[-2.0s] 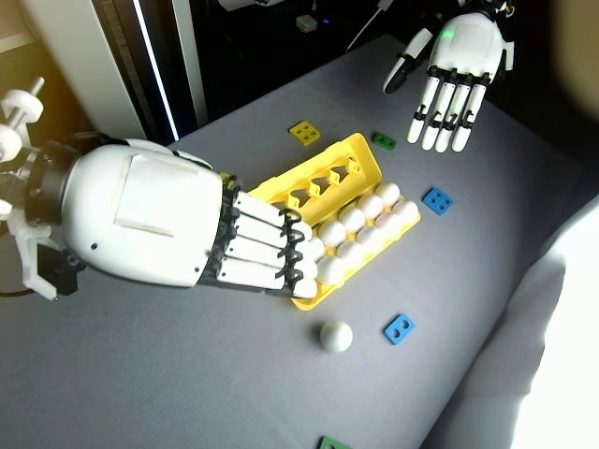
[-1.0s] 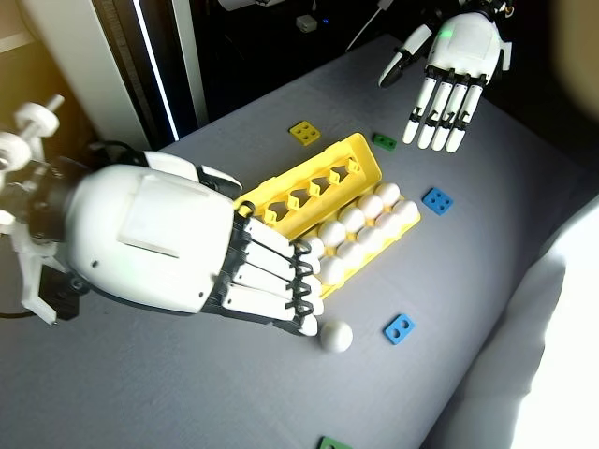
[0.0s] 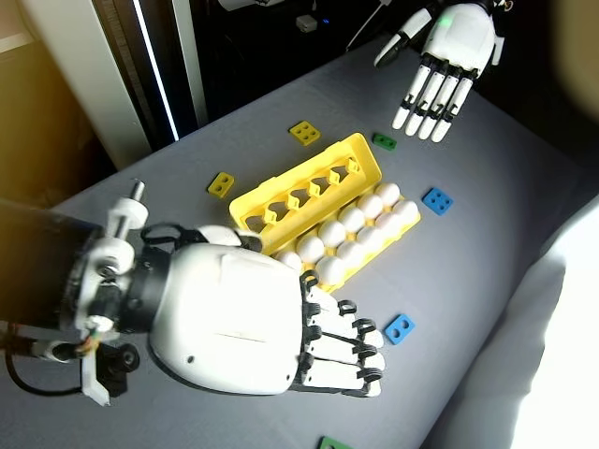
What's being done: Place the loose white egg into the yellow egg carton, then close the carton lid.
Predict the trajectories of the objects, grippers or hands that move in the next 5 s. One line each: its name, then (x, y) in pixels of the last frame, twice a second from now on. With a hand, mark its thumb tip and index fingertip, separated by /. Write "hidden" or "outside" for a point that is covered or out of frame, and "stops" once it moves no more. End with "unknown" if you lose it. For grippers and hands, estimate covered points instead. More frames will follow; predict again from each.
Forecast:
left robot hand: (273, 267)/(343, 320) (284, 301)/(352, 328) (302, 317)/(367, 333) (312, 327)/(373, 338) (322, 326)/(378, 332) (329, 328)/(384, 334) (328, 328)/(384, 334) (326, 327)/(378, 332) (323, 328)/(373, 332) (321, 327)/(368, 330) (320, 327)/(362, 329)
right robot hand: (376, 65)/(396, 127) (368, 65)/(386, 130) (393, 75)/(418, 138) (382, 66)/(396, 130) (367, 67)/(375, 130) (360, 67)/(366, 131) stops

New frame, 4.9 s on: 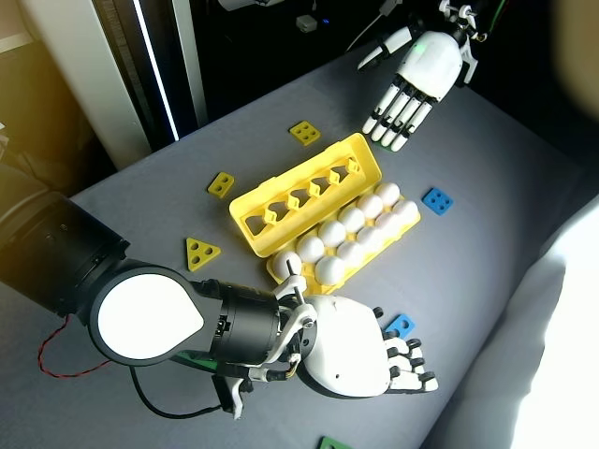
left robot hand: (320, 326)/(364, 328) (318, 328)/(357, 330) (318, 331)/(356, 333) (318, 333)/(356, 336) (321, 341)/(359, 345) (310, 342)/(348, 346) (300, 346)/(338, 350) (292, 349)/(329, 354) (287, 348)/(324, 352) stops

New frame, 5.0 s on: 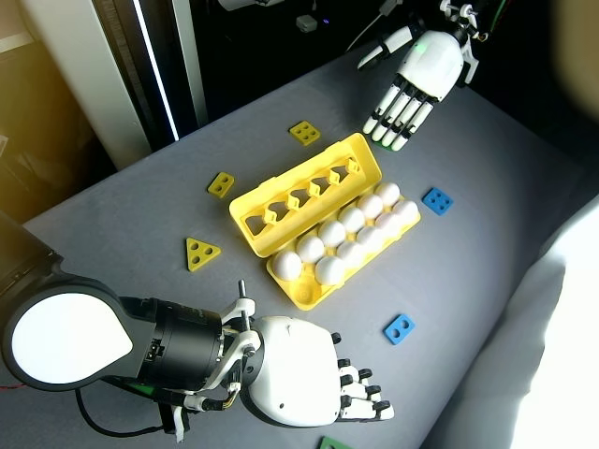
left robot hand: (286, 344)/(324, 349) (291, 341)/(328, 346) (319, 298)/(357, 304) (319, 279)/(356, 288) (301, 276)/(338, 288) (297, 276)/(333, 290) (299, 278)/(335, 296) (299, 279)/(332, 302) (306, 271)/(340, 298) (308, 268)/(342, 297) (310, 268)/(342, 299)

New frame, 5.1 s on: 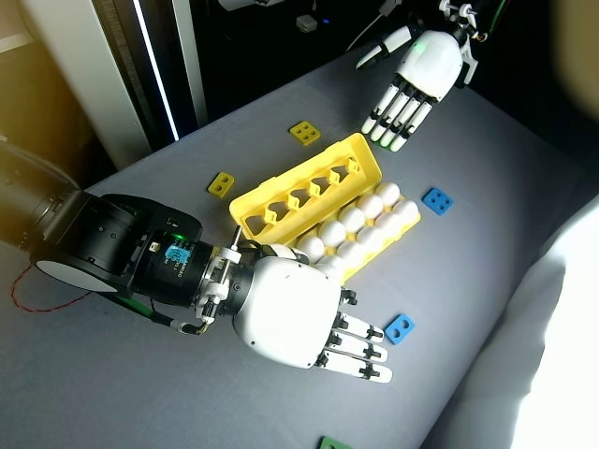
yellow egg carton lid: (305, 195) (305, 195) (305, 195) (305, 195) (305, 195) (305, 195) (305, 195) (305, 195) (307, 193) (329, 206) (346, 229)
left robot hand: (311, 268)/(343, 299) (316, 260)/(361, 293) (315, 261)/(379, 294) (254, 231)/(330, 265) (197, 203)/(283, 237) (171, 180)/(259, 213) (179, 166)/(265, 202) (182, 158)/(266, 201) (185, 157)/(265, 200) (179, 157)/(263, 197) (173, 157)/(261, 195)
right robot hand: (357, 67)/(364, 131) (357, 67)/(364, 131) (357, 67)/(364, 131) (345, 68)/(351, 132) (337, 71)/(342, 135) (332, 77)/(339, 140) (328, 81)/(336, 143) (323, 84)/(330, 145) (324, 86)/(334, 145) (336, 88)/(350, 151) (355, 97)/(376, 162)

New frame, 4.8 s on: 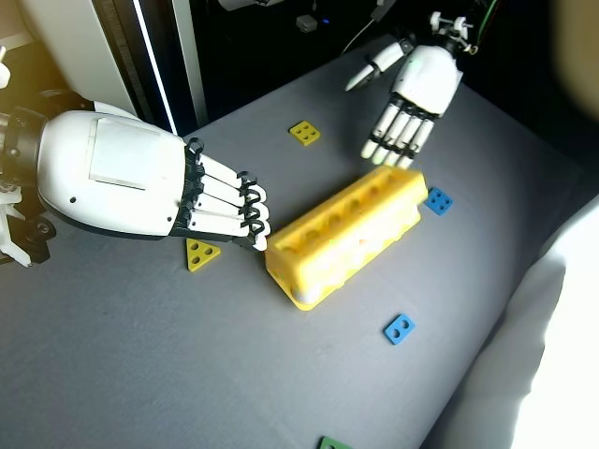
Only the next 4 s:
left robot hand: (173, 157)/(261, 195) (172, 157)/(260, 195) (172, 154)/(260, 192) (172, 152)/(260, 190) (172, 152)/(260, 190) (171, 152)/(259, 191) (172, 147)/(258, 185) (172, 141)/(258, 179) (172, 141)/(257, 179)
right robot hand: (346, 90)/(364, 156) (364, 105)/(389, 167) (370, 100)/(394, 163) (373, 92)/(396, 157) (367, 90)/(392, 157) (350, 101)/(372, 166) (357, 93)/(381, 157) (375, 75)/(401, 138) (388, 40)/(411, 100)

